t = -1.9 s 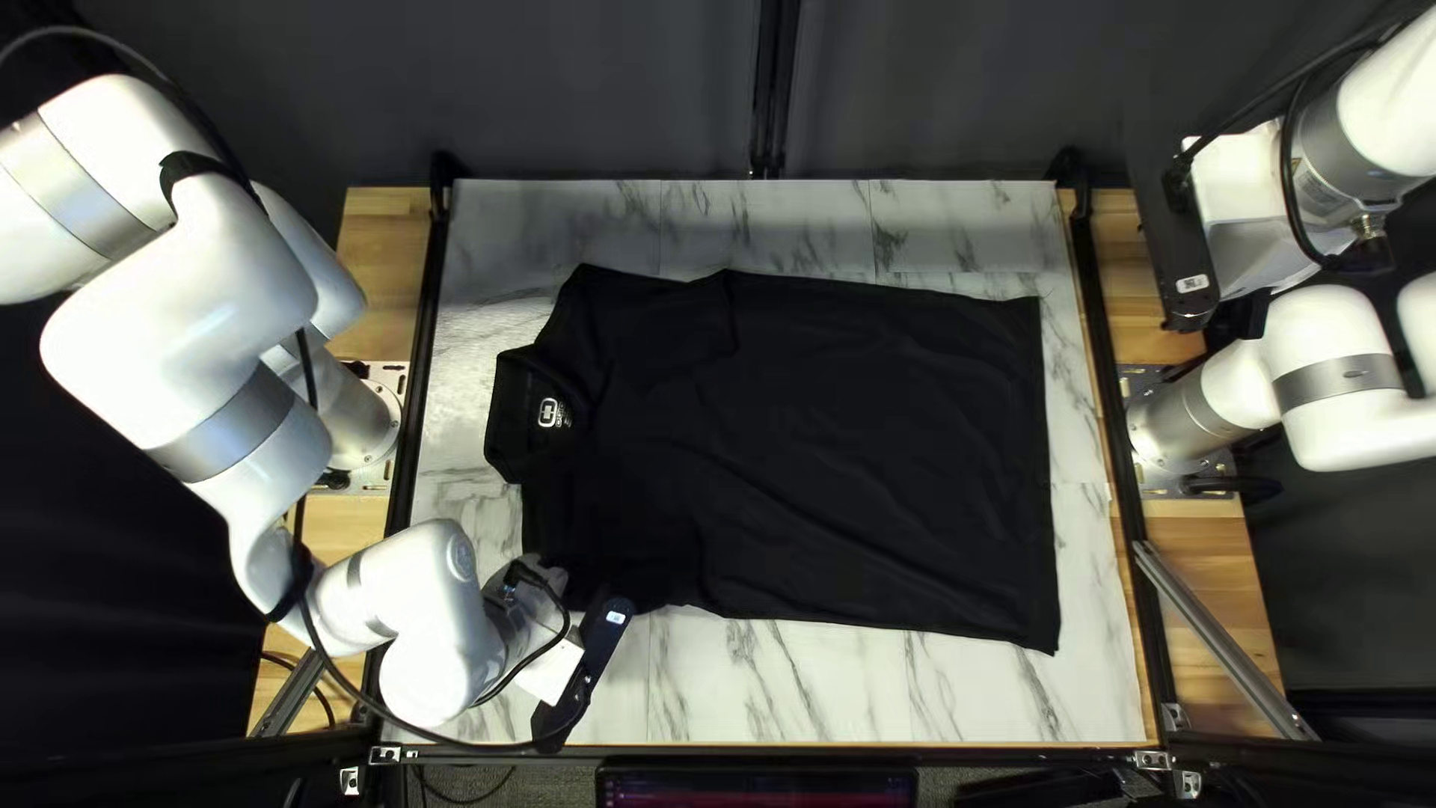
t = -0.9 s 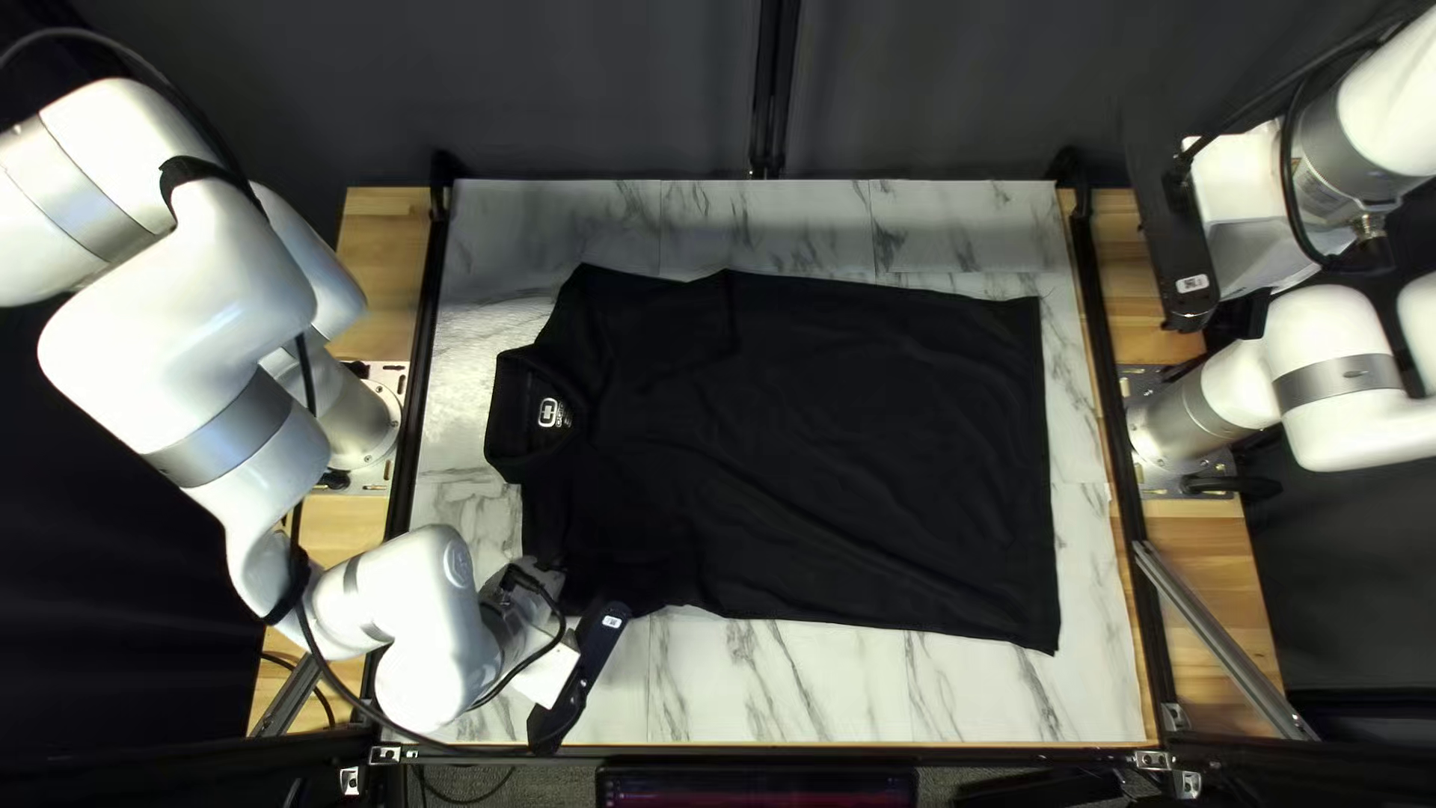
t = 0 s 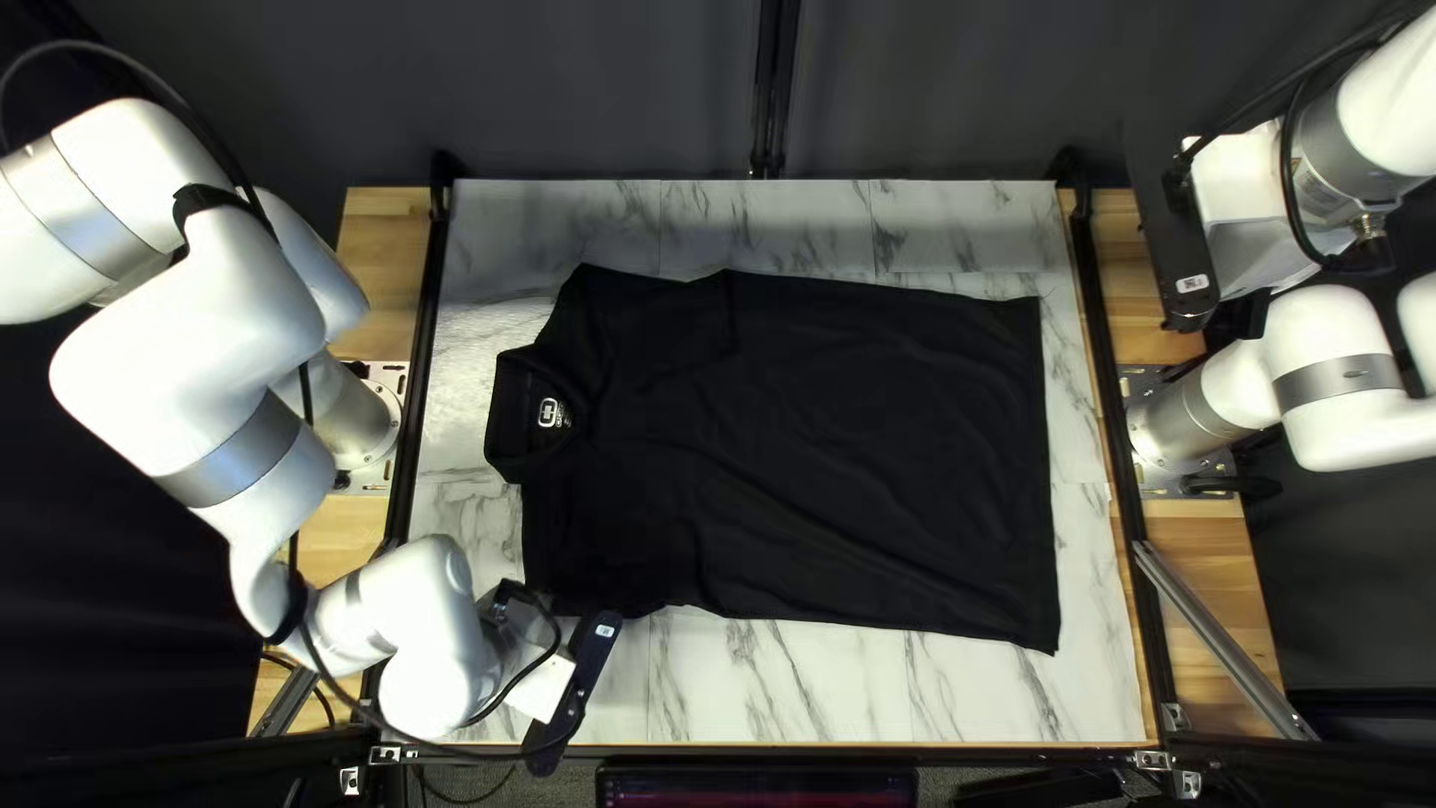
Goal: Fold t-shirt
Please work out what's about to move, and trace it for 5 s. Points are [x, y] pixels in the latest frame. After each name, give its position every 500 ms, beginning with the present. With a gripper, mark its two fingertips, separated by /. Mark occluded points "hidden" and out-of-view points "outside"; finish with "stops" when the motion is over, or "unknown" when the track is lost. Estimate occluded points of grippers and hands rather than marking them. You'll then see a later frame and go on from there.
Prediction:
black polo t-shirt: [785, 453] [785, 453] [785, 453] [785, 453] [788, 451] [797, 446] [803, 444] [817, 447] [831, 450] [841, 451] [845, 451]
left gripper: [521, 586]/[552, 617] [528, 590]/[557, 617] [547, 584]/[566, 602] [567, 577]/[576, 586] [608, 532]/[617, 541] [686, 492]/[695, 501] [740, 478]/[749, 487] [801, 485]/[810, 494] [861, 492]/[870, 501] [897, 496]/[910, 510] [901, 496]/[924, 521]

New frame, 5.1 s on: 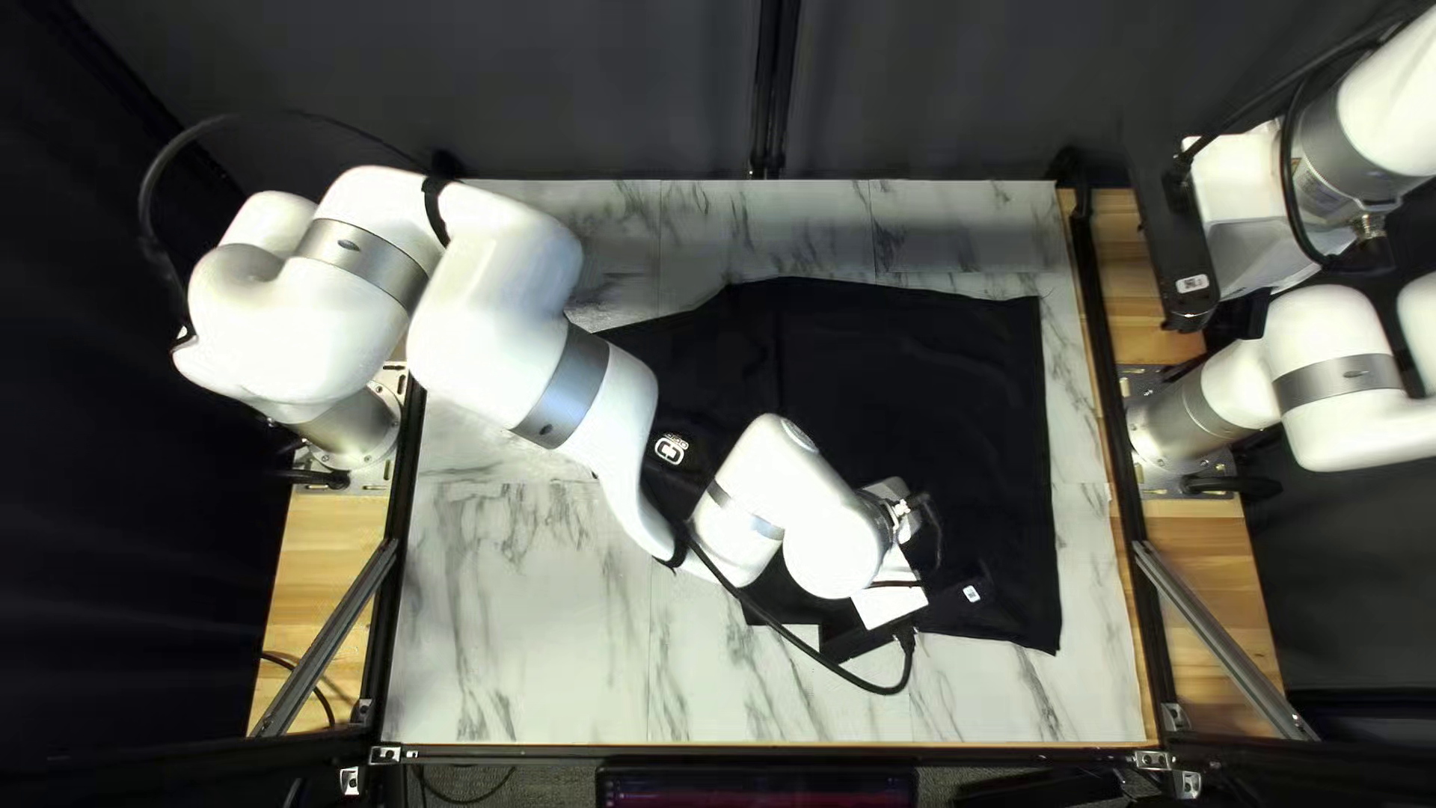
left gripper: [902, 496]/[927, 523] [868, 488]/[897, 519] [723, 473]/[753, 507] [652, 426]/[674, 463] [621, 384]/[637, 423] [605, 320]/[616, 362] [622, 302]/[625, 343] [637, 309]/[637, 350] [648, 316]/[654, 355] [654, 316]/[670, 352] [655, 313]/[681, 342]

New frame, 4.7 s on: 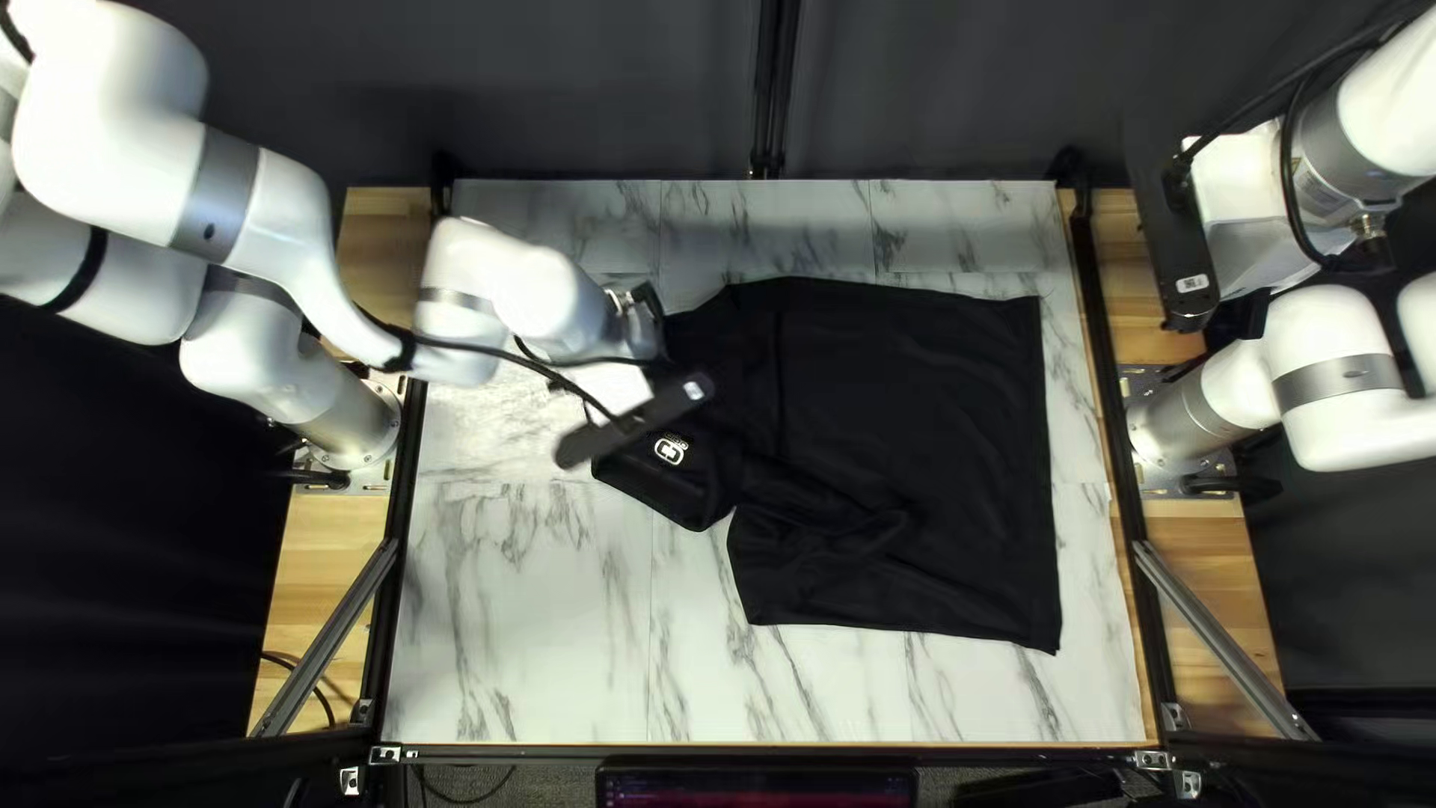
left gripper: [655, 314]/[675, 348] [655, 313]/[685, 337] [643, 337]/[678, 348] [637, 377]/[670, 367] [640, 392]/[668, 366] [638, 372]/[661, 346] [620, 353]/[640, 333] [609, 350]/[630, 332] stops

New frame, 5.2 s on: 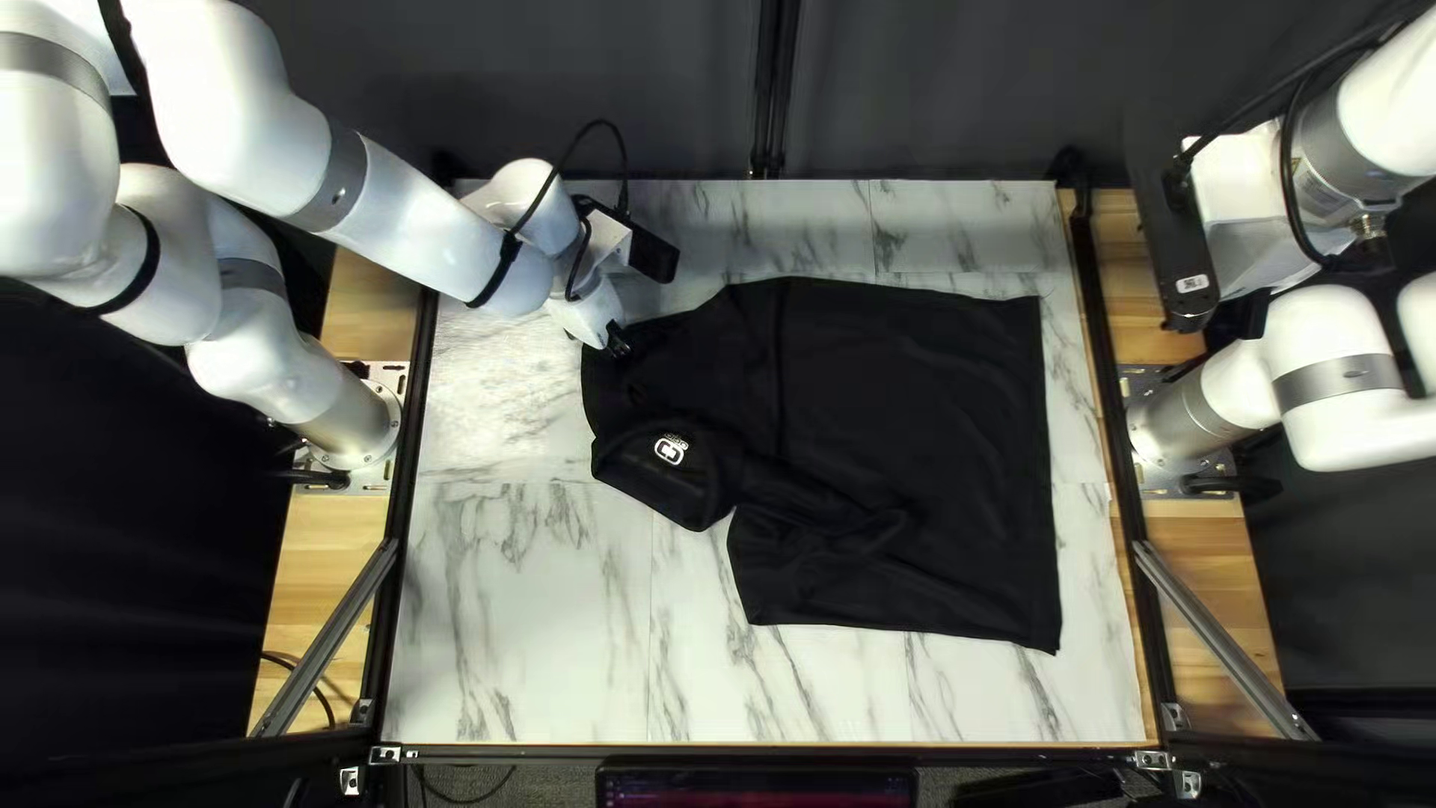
left gripper: [617, 355]/[631, 343] [620, 353]/[627, 346] [626, 357]/[642, 343] [634, 359]/[652, 344] [617, 355]/[635, 339] [620, 363]/[636, 350] [642, 354]/[654, 343] [663, 346]/[673, 337] [699, 336]/[705, 329] [774, 322]/[781, 318] [775, 300]/[782, 296]

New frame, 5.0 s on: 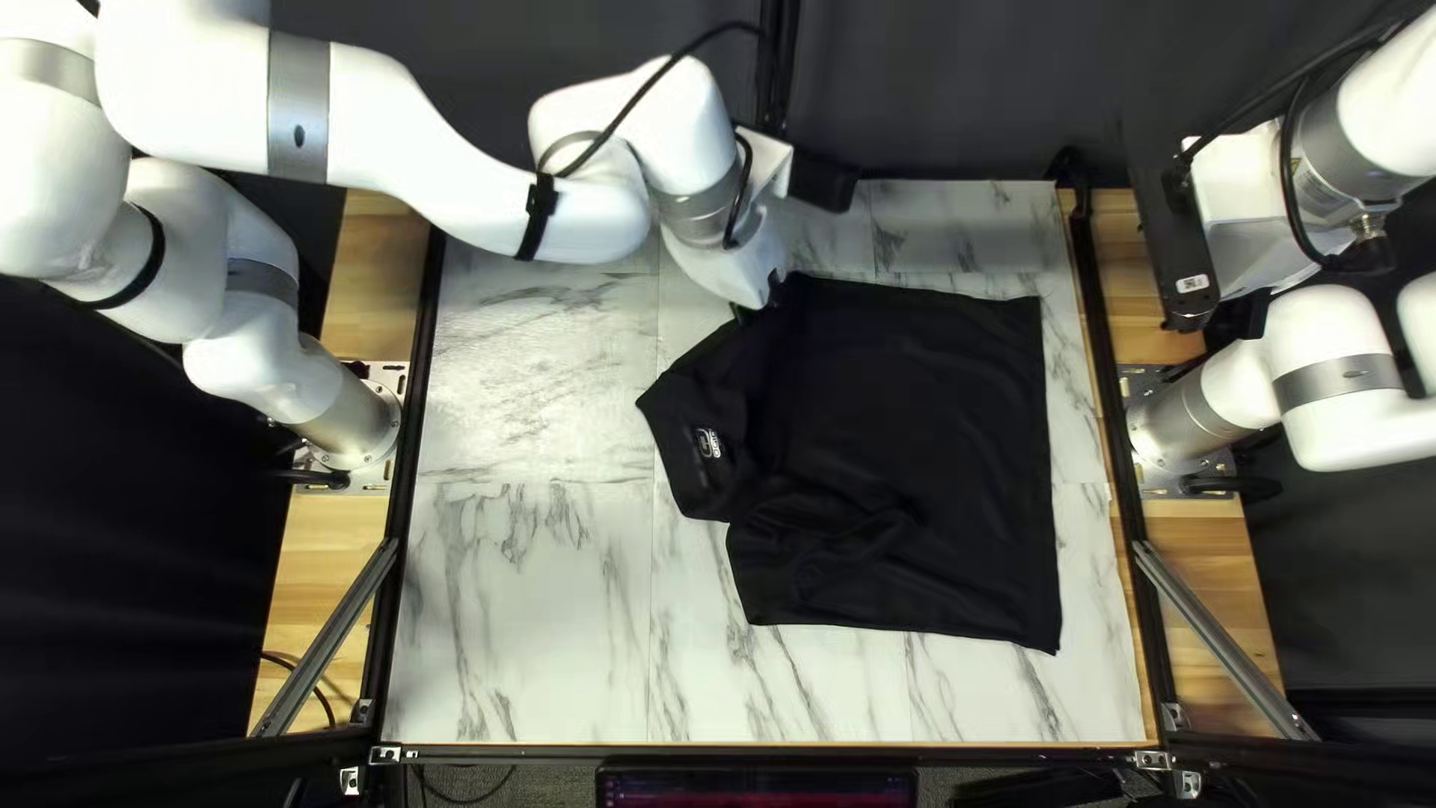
black polo t-shirt: [871, 456] [885, 459] [900, 463] stops
left gripper: [770, 301]/[776, 296] [834, 295]/[842, 293] [899, 290]/[907, 289] [919, 305]/[941, 307] [910, 334]/[954, 340] [833, 358]/[873, 340] [775, 454]/[809, 436] [767, 494]/[802, 482] [753, 505]/[791, 502] [739, 508]/[776, 510] [753, 484]/[790, 487]

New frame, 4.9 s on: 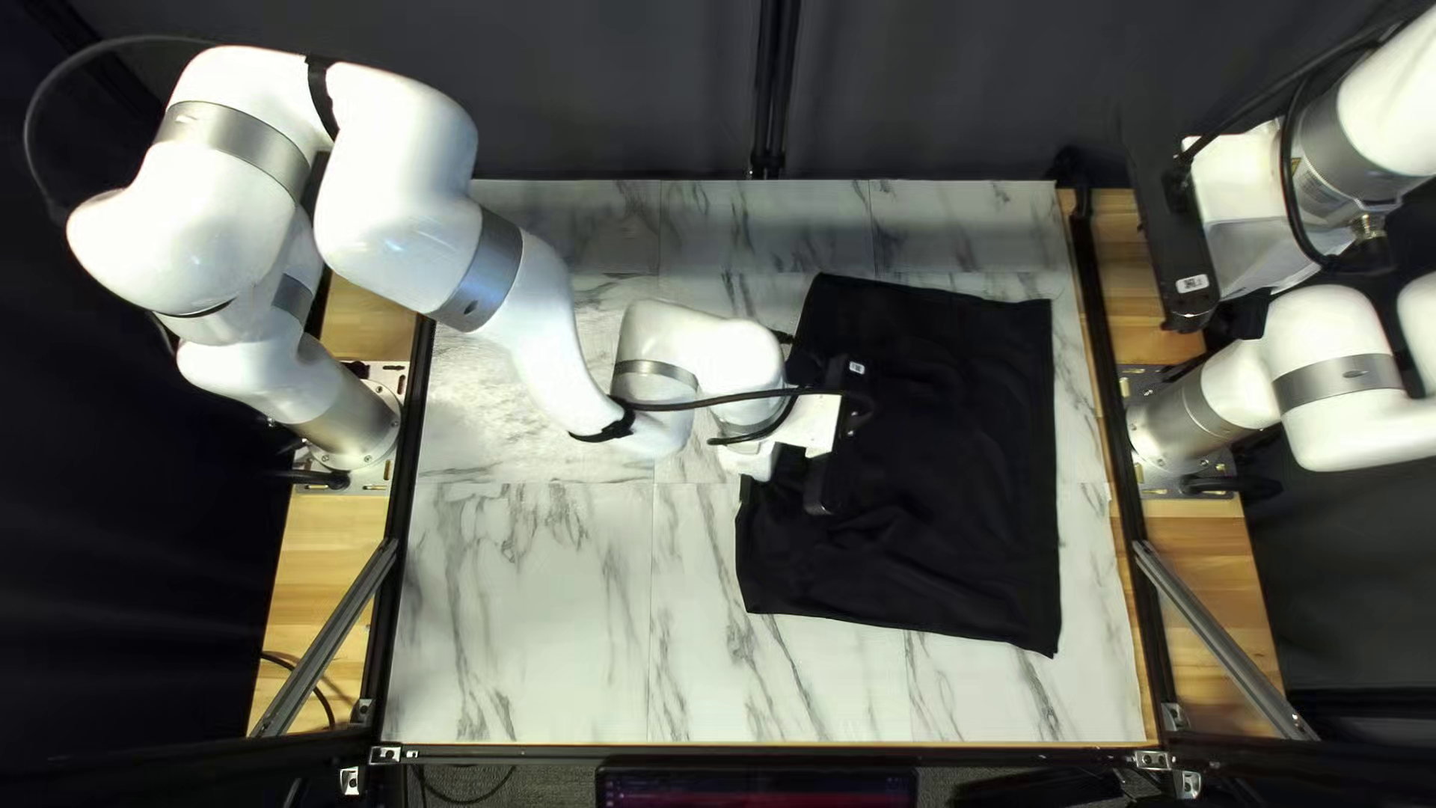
left gripper: [749, 485]/[785, 487] [765, 483]/[803, 487] [756, 484]/[793, 489] [752, 479]/[778, 483] [753, 474]/[766, 477] [790, 471]/[799, 473] [908, 466]/[917, 468] [905, 499]/[937, 505] [783, 487]/[830, 492] [597, 345]/[660, 338] [414, 248]/[504, 243]

